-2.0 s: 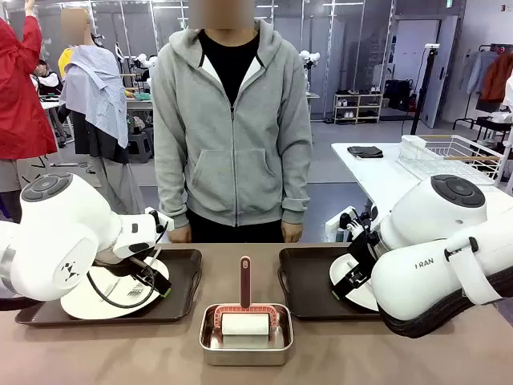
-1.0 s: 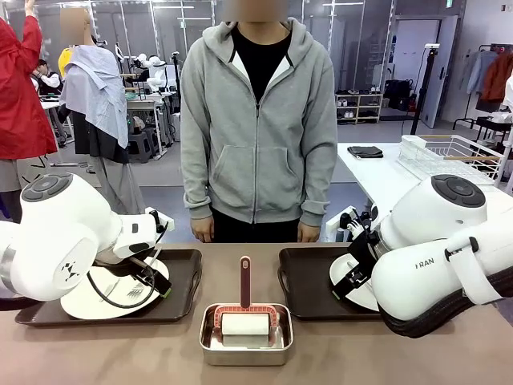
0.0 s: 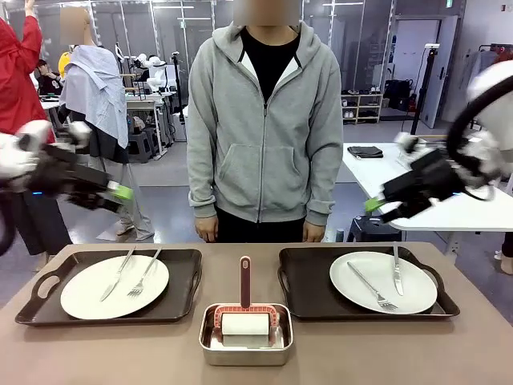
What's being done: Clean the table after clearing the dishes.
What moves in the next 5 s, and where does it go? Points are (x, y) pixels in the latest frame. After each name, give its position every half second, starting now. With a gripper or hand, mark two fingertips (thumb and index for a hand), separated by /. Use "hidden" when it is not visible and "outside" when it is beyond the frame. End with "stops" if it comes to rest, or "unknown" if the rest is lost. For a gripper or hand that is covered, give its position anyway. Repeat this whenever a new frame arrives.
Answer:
dark brown tray: (366, 283) (366, 283) (366, 283) (366, 283) (366, 283) (363, 276) (355, 241) (354, 202) (364, 177) (375, 173) (381, 170)
white plate: (383, 282) (383, 282) (383, 282) (383, 282) (383, 282) (379, 274) (366, 235) (356, 196) (356, 172) hidden hidden
silver fork: (373, 288) (373, 288) (373, 288) (373, 288) (373, 288) (370, 280) (360, 239) (354, 195) (355, 170) hidden hidden
silver knife: (398, 269) (398, 269) (398, 269) (398, 269) (397, 269) (394, 263) (378, 231) (358, 191) (354, 168) hidden hidden
hand on the left: (217, 236)/(213, 243) (210, 236)/(207, 243) (213, 237)/(208, 244) (240, 247)/(235, 257) (275, 262)/(271, 278) (282, 262)/(280, 277) (292, 237)/(297, 253) (331, 202)/(336, 218) (360, 181)/(366, 194) outside outside
hand on the right: (304, 237)/(307, 245) (297, 237)/(300, 245) (297, 235)/(301, 244) (347, 232)/(354, 244) (429, 245)/(439, 254) (433, 264)/(441, 269) (402, 219)/(410, 224) (364, 180)/(373, 184) (349, 157)/(358, 160) outside outside
robot's left gripper: (131, 198)/(123, 209) (9, 205)/(10, 233) outside outside stops
robot's right gripper: (381, 221)/(367, 209) (510, 229)/(510, 197) outside outside outside outside outside outside (392, 176)/(379, 166) (325, 235)/(313, 247) (325, 240)/(315, 255)

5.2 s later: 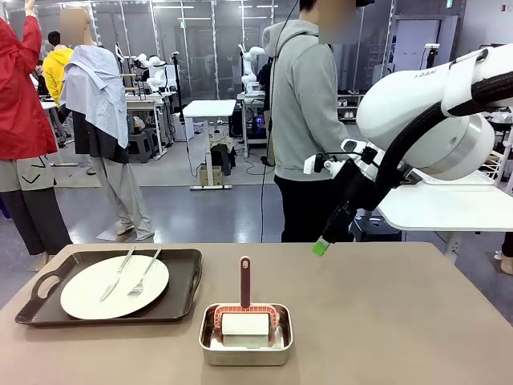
pink lint roller: (245, 306) (245, 306) (245, 306) (245, 306) (245, 306) (245, 306) (246, 303) (273, 291) (307, 277) (312, 275) (309, 283)
robot's right gripper: (325, 239)/(316, 252) (285, 241)/(288, 260) (252, 239)/(259, 256) (242, 258)/(244, 275) (244, 285)/(245, 293) (246, 289)/(246, 291) (247, 286)/(247, 289) (262, 240)/(258, 243) (329, 255)/(322, 254) (329, 261)/(322, 259) (325, 268)/(318, 266)

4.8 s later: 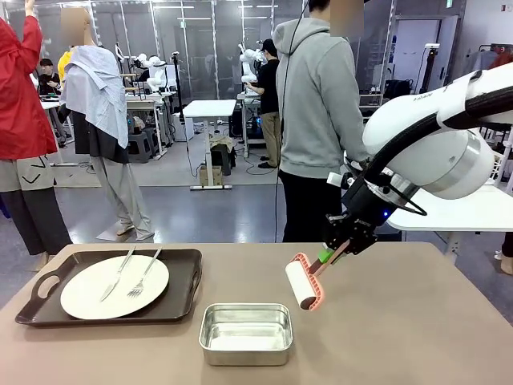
pink lint roller: (312, 275) (305, 294) (316, 300) (362, 297) (409, 294) (448, 288) (457, 272) (465, 267) (463, 267) (455, 257) (399, 216)
white plate: (377, 166) hidden hidden hidden hidden (377, 166) (375, 164) (368, 155) (374, 149) (379, 145) (382, 144)
dark gray cloth: hidden hidden (375, 136) (365, 137) (355, 138) (346, 139) hidden (378, 166) (386, 141) (389, 127) (377, 127)
hand on the left: outside outside (370, 132)/(373, 137) (388, 133)/(389, 138) (406, 133)/(406, 139) (414, 140)/(414, 147) (387, 165)/(392, 171) (384, 157)/(389, 162) (380, 145)/(383, 153) (379, 139)/(383, 146) (385, 138)/(394, 142)
robot's right gripper: (329, 263)/(322, 260) (322, 281)/(315, 278) (333, 287)/(327, 284) (378, 284)/(371, 281) (430, 278)/(422, 276) (462, 274)/(453, 274) (473, 251)/(463, 251) (478, 251)/(468, 252) (477, 249)/(467, 250) (477, 249)/(467, 250) (401, 188)/(394, 193)

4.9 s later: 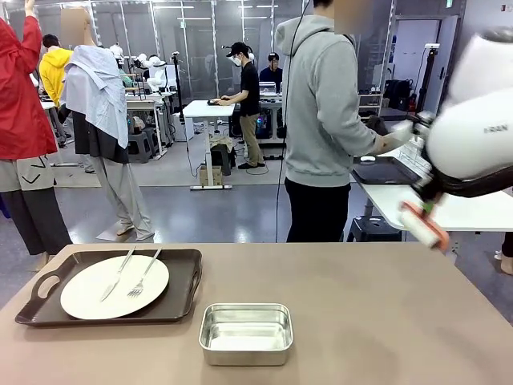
pink lint roller: (426, 217) (287, 213) (243, 283) (243, 283) (252, 299) (247, 306) stops
white plate: (382, 144) hidden hidden (451, 115) hidden hidden hidden hidden hidden hidden hidden
dark gray cloth: (377, 127) hidden hidden (410, 130) hidden hidden hidden hidden hidden hidden hidden
hand on the left: (385, 138)/(394, 142) outside outside (436, 121)/(442, 125) outside outside outside outside (353, 185)/(346, 192) (315, 194)/(309, 201) (252, 208)/(247, 214)
robot's right gripper: (429, 201)/(421, 204) (286, 202)/(282, 209) (245, 263)/(245, 273) (246, 263)/(246, 273) (253, 281)/(253, 290) (249, 287)/(248, 294) (246, 286)/(244, 300) (246, 280)/(244, 298) (249, 272)/(246, 296) stops

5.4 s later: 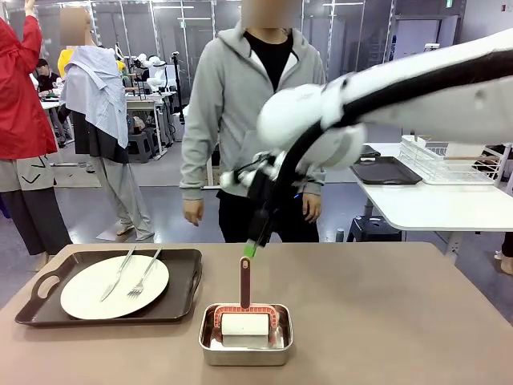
dark brown tray: (115, 287) (115, 287) (117, 286) (128, 282) (140, 278) (170, 264) (272, 214) (329, 188) (355, 180) (380, 171) (385, 169)
white plate: (115, 286) (115, 286) (117, 285) (128, 281) (139, 276) (169, 262) (273, 211) (329, 186) (353, 177) (377, 168) (382, 167)
silver fork: (143, 275) (143, 275) (145, 274) (155, 269) (165, 263) (190, 250) (279, 204) hidden hidden hidden hidden
silver knife: (117, 274) (117, 274) (119, 274) (128, 270) (136, 267) (164, 255) (267, 213) hidden hidden hidden hidden
hand on the left: (201, 219)/(197, 225) (200, 227)/(197, 234) (190, 237)/(189, 244) (149, 250)/(145, 258) (107, 263)/(102, 271) (101, 264)/(97, 274) (240, 219)/(242, 229) (318, 194)/(322, 205) (356, 182)/(357, 192) (393, 171)/(392, 180) (391, 171)/(393, 175)
hand on the right: (305, 213)/(308, 221) (295, 227)/(298, 234) (283, 239)/(286, 245) (262, 244)/(264, 250) (241, 249)/(242, 256) (235, 242)/(236, 249) (294, 191)/(301, 194) outside outside outside outside
robot's left gripper: outside outside outside outside outside outside outside (15, 171)/(8, 195) (198, 172)/(185, 178) (206, 258)/(206, 241) (204, 257)/(204, 240)
robot's right gripper: (261, 246)/(249, 255) (377, 225)/(368, 204) (511, 283)/outside (502, 276)/(510, 242) stops

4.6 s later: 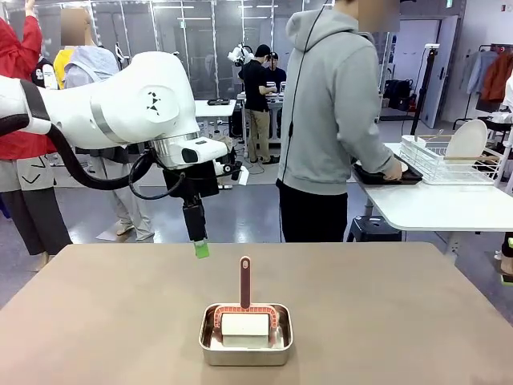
pink lint roller: (245, 306) (245, 306) (245, 306) (245, 306) (245, 307) (231, 292) (214, 273) (197, 254) (180, 260) (163, 271) (153, 278)
silver knife: hidden hidden (375, 170) (375, 170) (375, 161) hidden hidden hidden hidden hidden (391, 131)
dark gray cloth: hidden hidden (362, 151) (362, 151) hidden hidden hidden (383, 107) (373, 118) (361, 133) (354, 142)
hand on the left: (401, 168)/(399, 178) (388, 171)/(391, 175) (384, 168)/(391, 168) (380, 169)/(386, 168) (382, 162)/(388, 160) (381, 148)/(387, 147) (379, 132)/(385, 133) (378, 116)/(383, 120) (382, 118)/(385, 124) (388, 125)/(389, 132) (391, 129)/(391, 137)
robot's left gripper: (205, 257)/(205, 240) (203, 257)/(204, 239) (227, 262)/(229, 242) (243, 269)/(245, 249) (248, 291)/(250, 277) (249, 291)/(250, 283) (248, 289)/(249, 285) (215, 233)/(211, 232) (139, 277)/(132, 279) (139, 263)/(133, 264) (159, 237)/(153, 240)

